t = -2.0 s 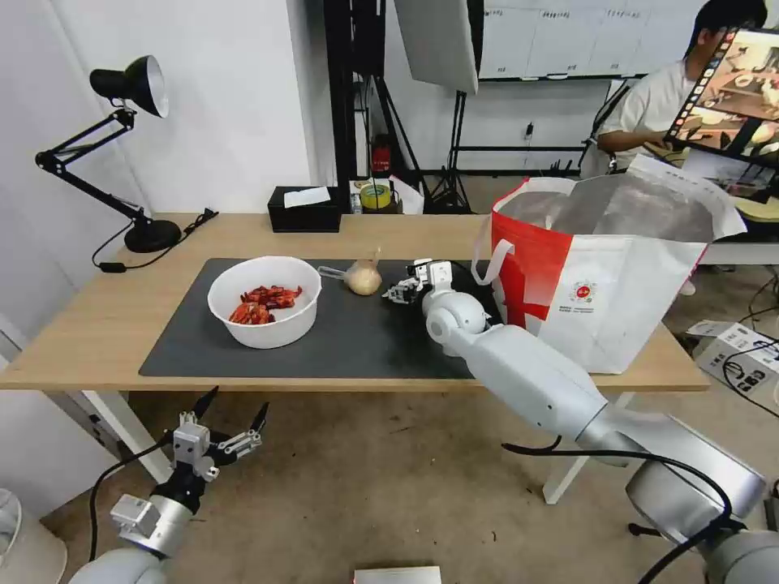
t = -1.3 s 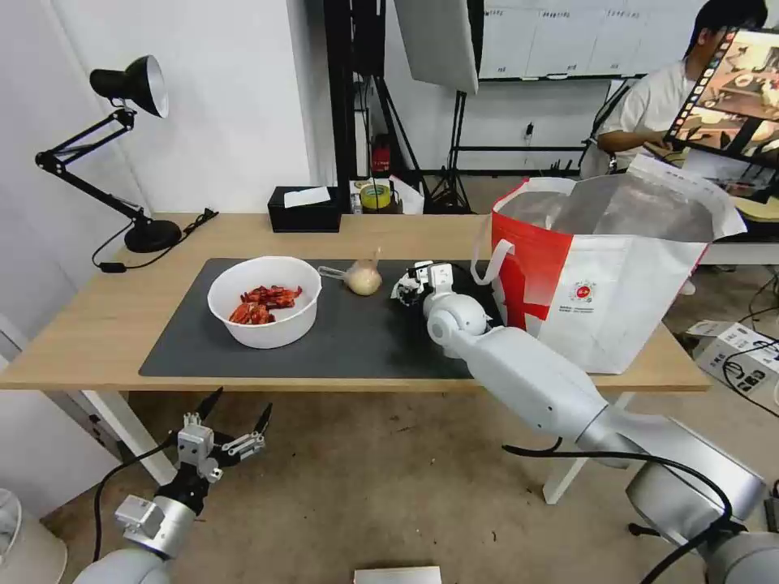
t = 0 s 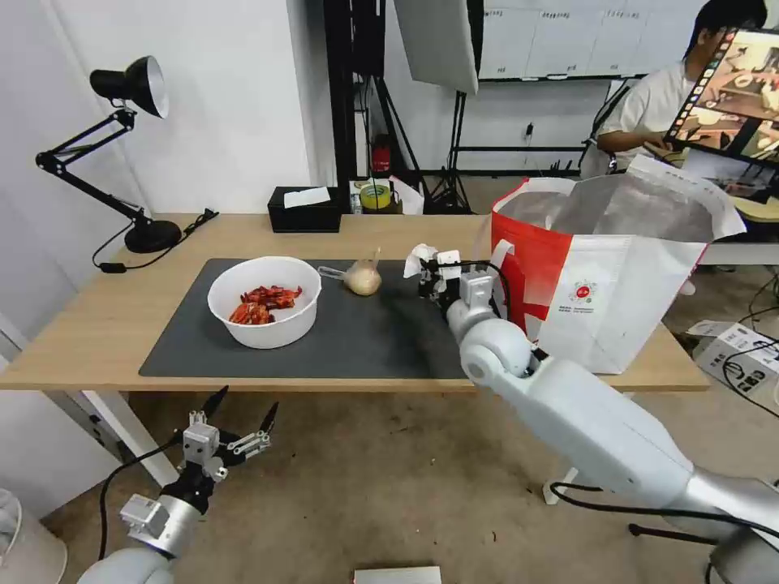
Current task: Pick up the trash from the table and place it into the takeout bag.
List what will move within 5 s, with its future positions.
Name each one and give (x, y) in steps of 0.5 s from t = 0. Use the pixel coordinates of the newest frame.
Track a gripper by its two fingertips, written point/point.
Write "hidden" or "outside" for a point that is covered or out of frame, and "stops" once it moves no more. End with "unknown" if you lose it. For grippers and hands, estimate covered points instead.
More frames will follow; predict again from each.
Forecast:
crumpled white tissue: (421, 259) (438, 228) (534, 163) (555, 170) (561, 179) hidden hidden hidden hidden hidden hidden
robot's left gripper: (224, 389)/(276, 405) (224, 390)/(276, 406) (226, 395)/(278, 411) (231, 399)/(284, 416) (227, 400)/(280, 418) (229, 398)/(282, 417) (226, 395)/(280, 413) (226, 392)/(280, 410) (229, 396)/(283, 414) (234, 398)/(287, 417) (238, 398)/(290, 418)
robot's right gripper: (424, 257)/(423, 257) (447, 217)/(447, 217) (548, 166)/(548, 166) (574, 178)/(572, 177) (585, 183)/(547, 179) (598, 189)/(533, 181) (543, 172)/(480, 174) (484, 247)/(435, 266) (512, 305)/(462, 329) (532, 370)/(481, 387) (526, 391)/(477, 407)

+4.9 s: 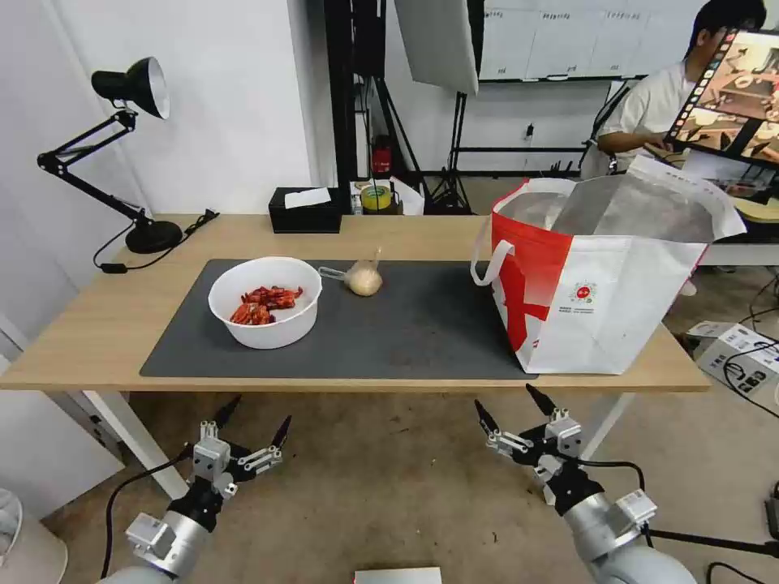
robot's left gripper: (238, 399)/(290, 418) (238, 394)/(290, 414) (236, 392)/(288, 413) (231, 393)/(284, 412) (224, 393)/(279, 412) (215, 386)/(271, 405) (214, 387)/(271, 405) (214, 389)/(270, 406) (206, 384)/(263, 400) stops
robot's right gripper: (527, 388)/(478, 404) (525, 390)/(477, 405) (514, 369)/(466, 386) (479, 329)/(433, 352) (448, 282)/(405, 300) (412, 252)/(370, 262) (392, 253)/(352, 260) (381, 263)/(343, 274) (378, 270)/(341, 282) (378, 276)/(341, 288) (377, 278)/(350, 287)

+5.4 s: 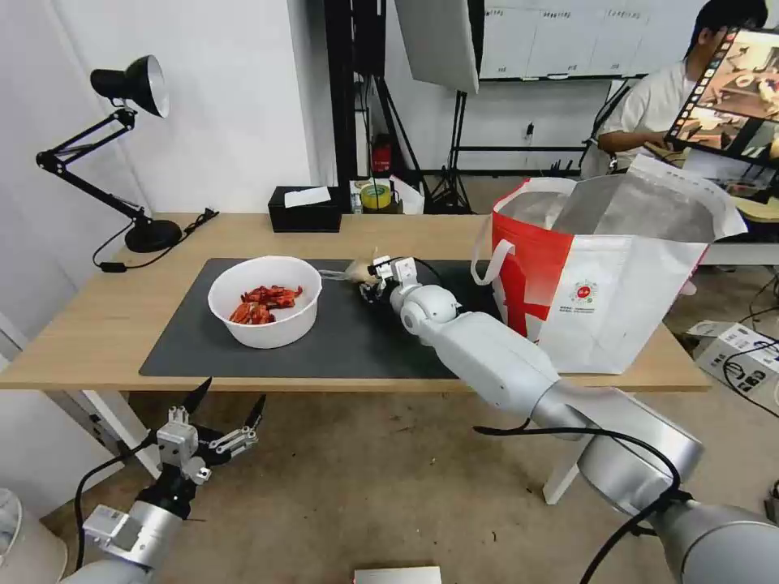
bun in clear plastic bag: (360, 273) (391, 257) (425, 237) (503, 195) (568, 173) (596, 171) (592, 175) hidden hidden hidden hidden
robot's left gripper: (208, 382)/(264, 398) (214, 382)/(269, 398) (213, 383)/(269, 399) (222, 384)/(278, 400) (227, 385)/(283, 402) stops
robot's right gripper: (373, 277)/(362, 281) (396, 260)/(393, 261) (433, 239)/(429, 241) (527, 187)/(522, 188) (587, 187)/(582, 187) (604, 183)/(588, 185) (614, 191)/(561, 196) (620, 197)/(551, 203) (628, 175)/(556, 179) (572, 191)/(507, 202) (513, 270)/(462, 291)

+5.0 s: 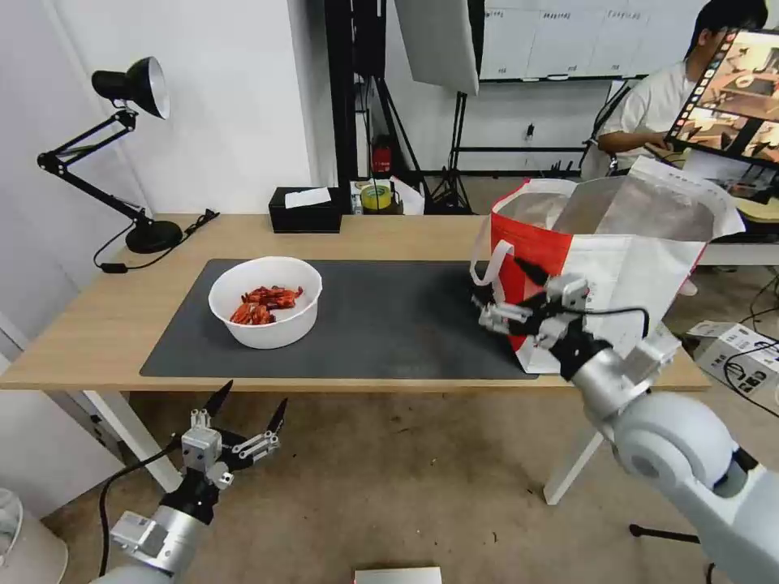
robot's left gripper: (229, 385)/(286, 402) (228, 388)/(285, 405) (229, 389)/(286, 406) (229, 388)/(285, 405) (227, 378)/(283, 396) (213, 313)/(268, 330) (202, 269)/(253, 286) (191, 283)/(238, 289) (186, 287)/(229, 282) (200, 292)/(241, 288) (194, 298)/(238, 294)
robot's right gripper: (513, 270)/(462, 291) (525, 331)/(477, 353) (541, 371)/(491, 383) (539, 378)/(488, 388) stops

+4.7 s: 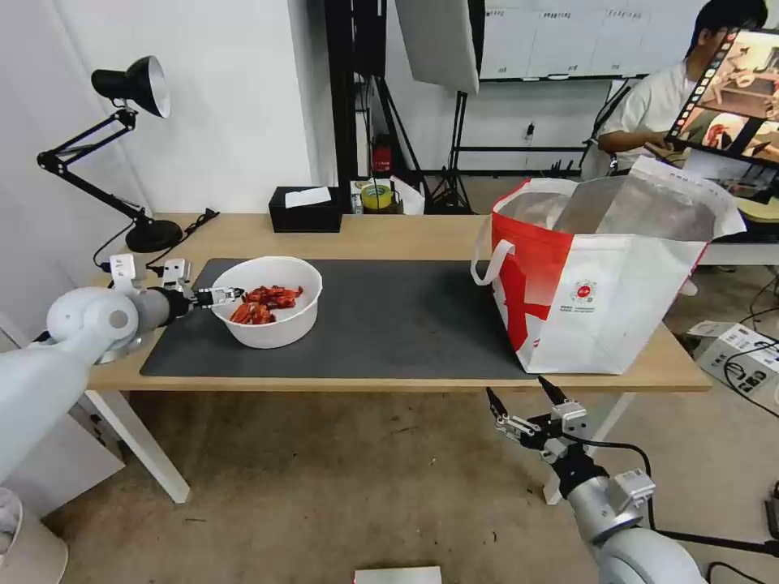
white bowl with crayfish shells: (265, 302) (265, 302) (265, 302) (266, 303) (292, 285) (324, 262) (391, 209) (446, 171) (482, 155) (530, 153) (574, 156)
robot's left gripper: (199, 294)/(242, 290) (201, 300)/(240, 296) (218, 297)/(233, 296) (226, 293)/(226, 293) (247, 273)/(247, 273) (284, 239)/(284, 239) (353, 181)/(354, 181) (396, 142)/(396, 142) (431, 132)/(432, 132) (478, 130)/(478, 130) (510, 136)/(510, 136)

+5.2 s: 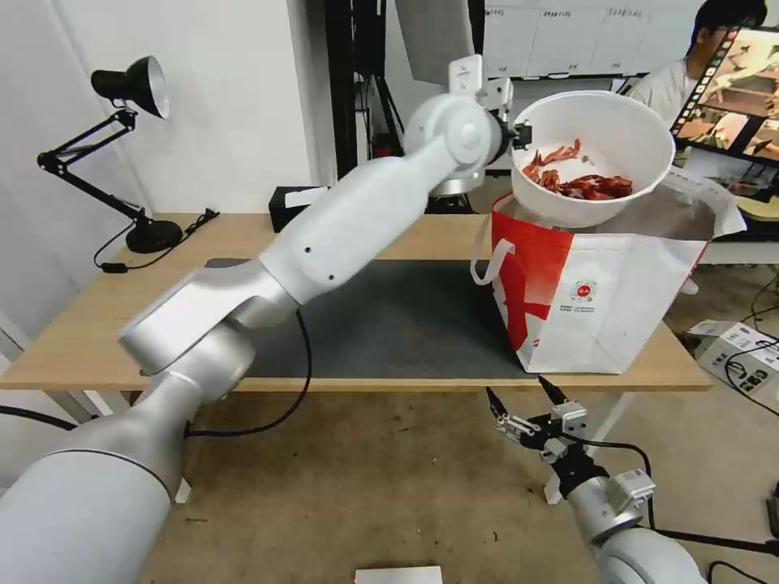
white bowl with crayfish shells: (590, 158) (570, 163) (572, 173) (595, 180) (602, 210) (585, 243) (560, 270) stops
robot's left gripper: (522, 136)/(522, 136) (513, 133)/(513, 133) (527, 141)/(527, 141) (549, 144)/(549, 144) (560, 175)/(560, 175) (556, 177)/(570, 188) (540, 165)/(580, 194) (514, 147)/(562, 180) (405, 180)/(450, 208) (319, 221)/(366, 245) (231, 260)/(287, 278)

